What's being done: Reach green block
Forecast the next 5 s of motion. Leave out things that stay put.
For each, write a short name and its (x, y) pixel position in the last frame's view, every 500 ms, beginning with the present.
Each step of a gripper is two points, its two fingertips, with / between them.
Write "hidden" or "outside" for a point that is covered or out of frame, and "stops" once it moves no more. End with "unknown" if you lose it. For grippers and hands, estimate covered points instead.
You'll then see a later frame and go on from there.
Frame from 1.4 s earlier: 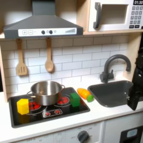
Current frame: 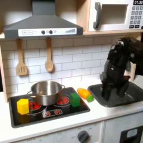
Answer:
gripper: (106, 99)/(118, 96) (92, 93)/(103, 90) (82, 91)/(93, 88) (76, 89)/(87, 86) (71, 91)/(82, 88) (72, 92)/(83, 90) (70, 95)/(80, 92) (70, 97)/(80, 94) (70, 100)/(80, 97) (69, 104)/(79, 101) (70, 105)/(80, 102)

